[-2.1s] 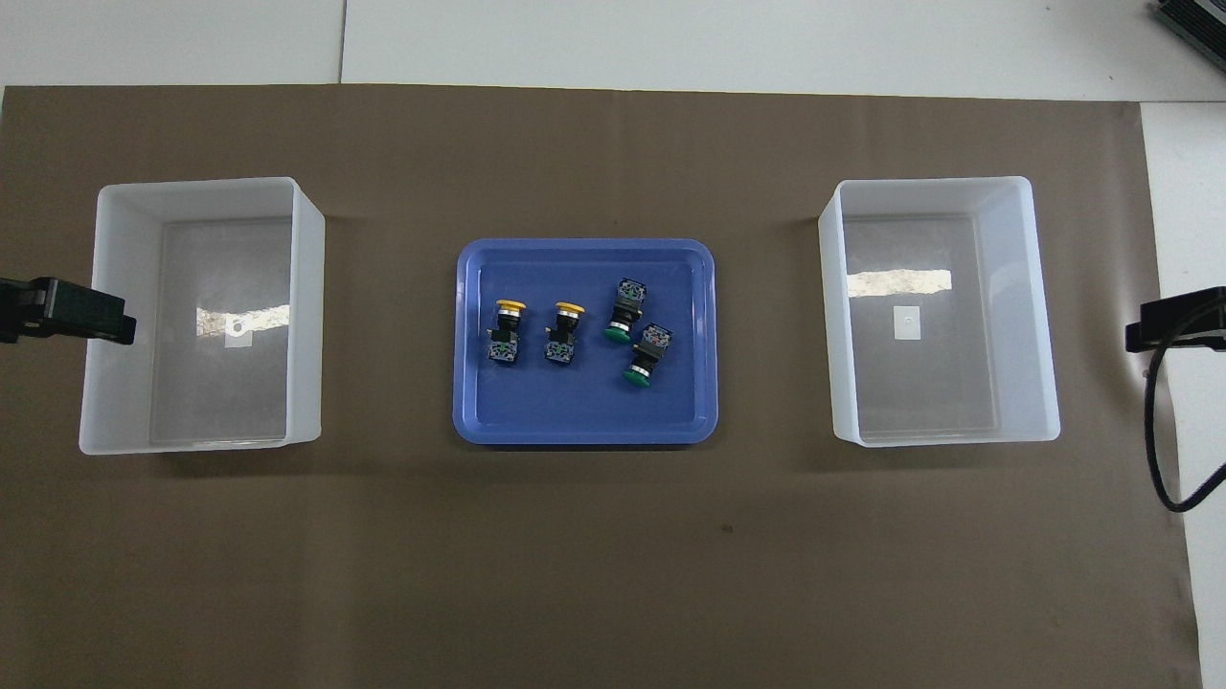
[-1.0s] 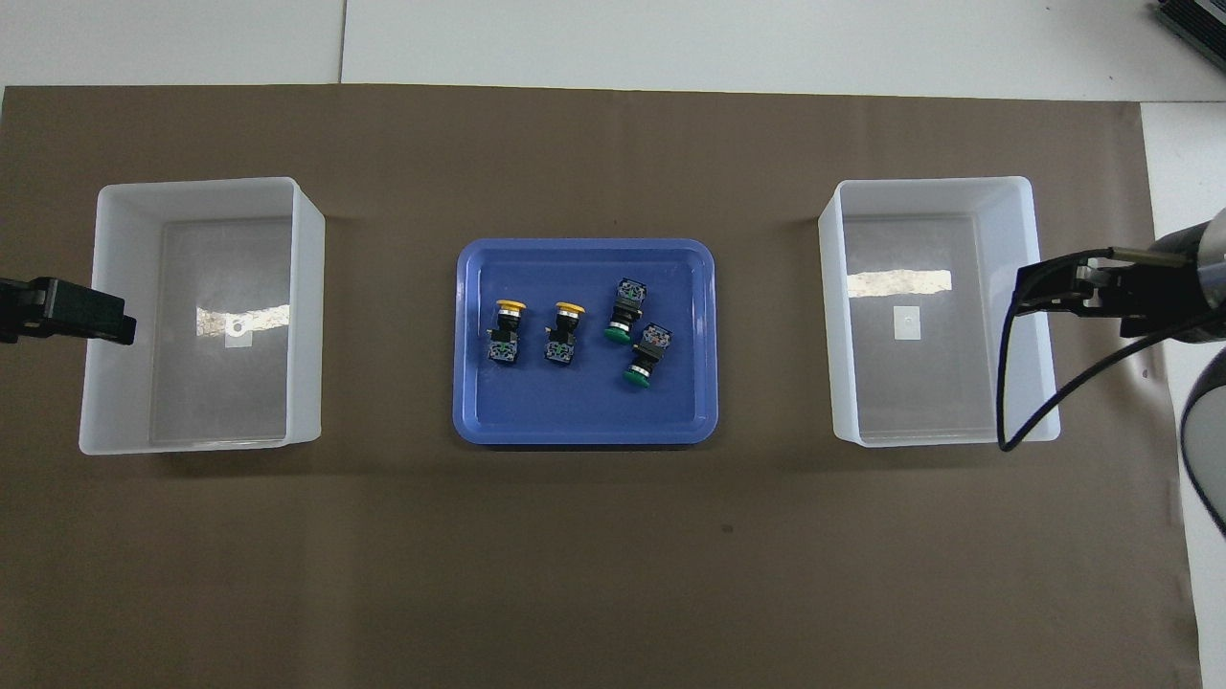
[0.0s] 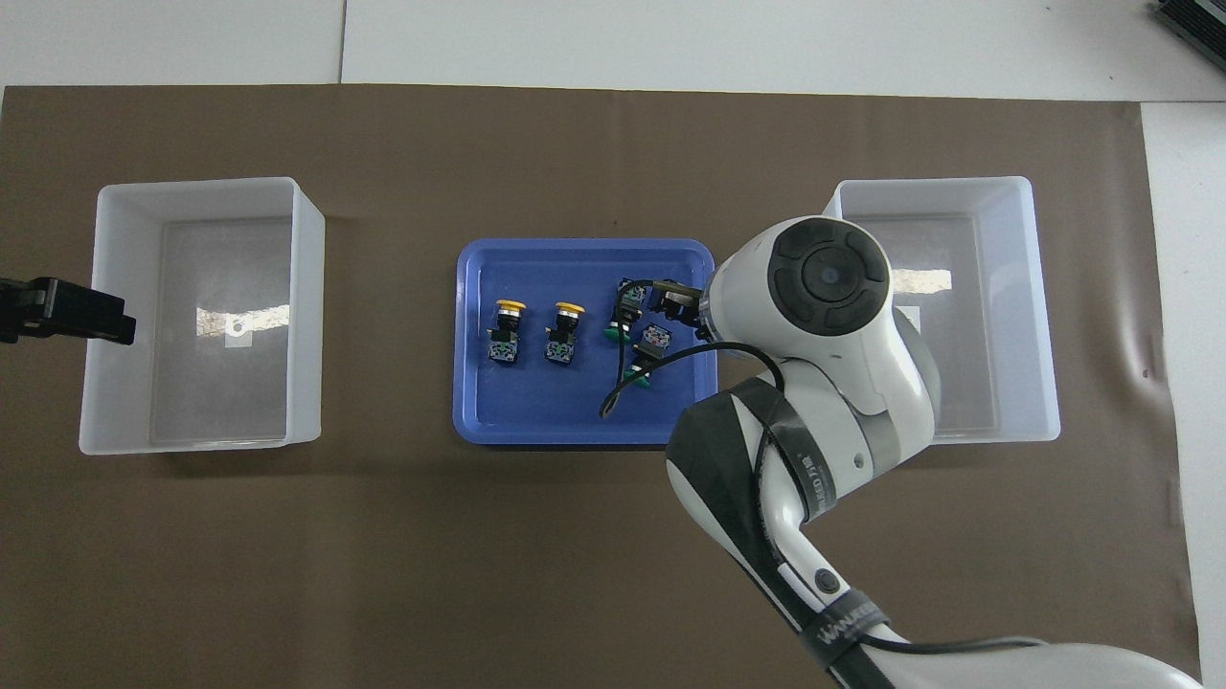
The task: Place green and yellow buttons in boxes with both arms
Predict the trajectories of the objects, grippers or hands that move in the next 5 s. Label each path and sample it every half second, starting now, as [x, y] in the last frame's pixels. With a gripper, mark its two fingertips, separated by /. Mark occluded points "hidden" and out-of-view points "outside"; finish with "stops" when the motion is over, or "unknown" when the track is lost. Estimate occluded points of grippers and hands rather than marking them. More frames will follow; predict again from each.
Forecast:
green button: [649, 354] [649, 354] [649, 354] [649, 354] [652, 354] [653, 346] [720, 314] [911, 276] [933, 283] [923, 294] [918, 299]
robot's right gripper: [750, 334]/[675, 310] [699, 356]/[629, 336] [691, 362]/[632, 348] [685, 360]/[631, 347] [679, 360]/[634, 348] [673, 351]/[644, 343] [747, 314]/[713, 304] [932, 273]/[896, 270] [946, 279]/[914, 278] [953, 287]/[902, 286] [957, 258]/[881, 259]

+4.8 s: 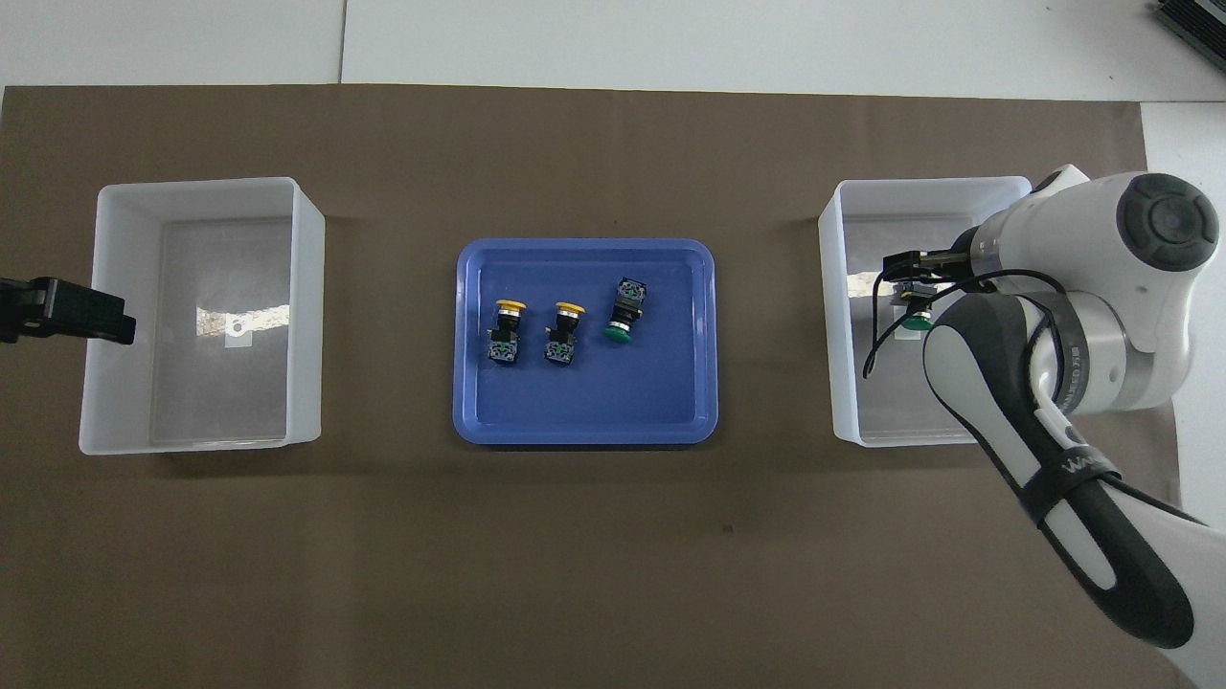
green button: [625, 310] [625, 310] [625, 310] [625, 310] hidden [724, 272] [852, 266] [912, 306] [902, 342] [890, 347] [887, 348]
yellow button: [506, 331] [506, 331] [506, 331] [506, 331] [506, 331] [506, 331] [506, 331] hidden hidden hidden [262, 222]
robot's left gripper: [120, 330]/[9, 329] [122, 330]/[11, 329] [125, 319]/[14, 317] [128, 311]/[16, 308] [241, 299]/[137, 282] [384, 296]/[299, 280] [484, 327]/[410, 316] [542, 343]/[478, 339] [525, 344]/[497, 342] [481, 310]/[450, 311] [299, 237]/[265, 241]
robot's right gripper: [967, 272]/[895, 272] [860, 269]/[783, 261] [716, 296]/[647, 278] [661, 311]/[596, 294] [652, 314]/[614, 305] [689, 292]/[661, 285] [878, 264]/[844, 261] [931, 301]/[900, 302] [923, 337]/[889, 339] [960, 311]/[887, 314] [1050, 287]/[960, 287]

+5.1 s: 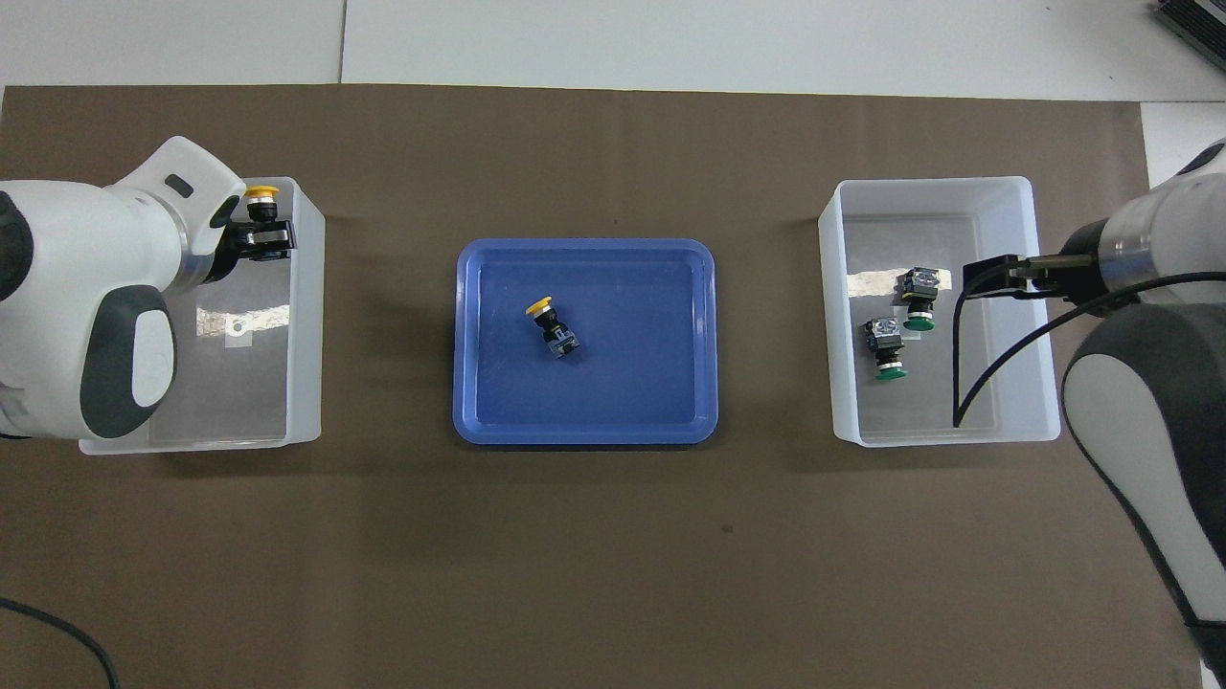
yellow button: [262, 222] [192, 262] hidden hidden hidden [220, 278] [220, 278] [220, 278] hidden [220, 278] [220, 278]
yellow button: [554, 325] [554, 325] [554, 325] [554, 325] [554, 325] [554, 325] hidden hidden [358, 232] [237, 197] [224, 231]
robot's left gripper: [275, 237]/[241, 241] [203, 276]/[171, 279] [232, 279]/[187, 282] [240, 241]/[162, 241] [437, 266]/[363, 278] [569, 312]/[503, 336] [593, 338]/[538, 358] [560, 320]/[539, 329] [414, 262]/[388, 269] [255, 217]/[228, 222] [239, 254]/[213, 257]
robot's right gripper: [1067, 288]/[975, 287] [1163, 310]/[1055, 306] [1160, 312]/[1053, 309] [1190, 323]/[1084, 321] stops

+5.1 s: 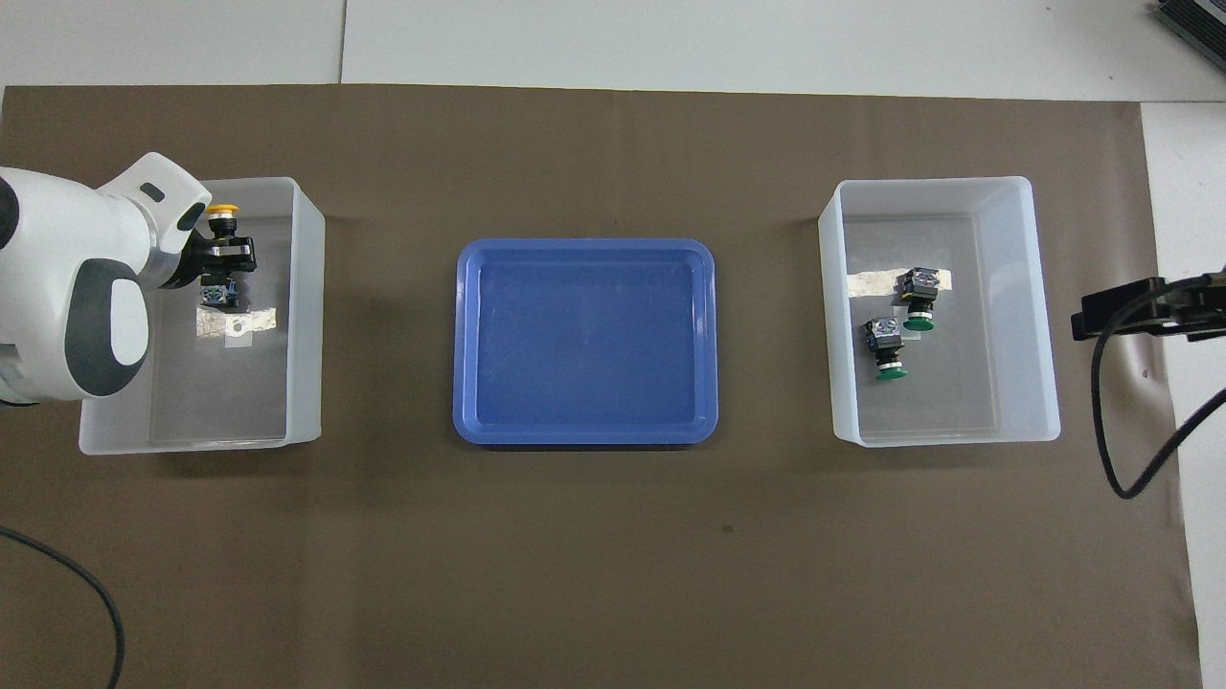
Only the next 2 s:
yellow button: [224, 237] [245, 274] stops
robot's left gripper: [243, 261]/[218, 264] [261, 296]/[236, 297] [269, 278]/[201, 281] [242, 247]/[160, 248] [188, 257]/[85, 253]

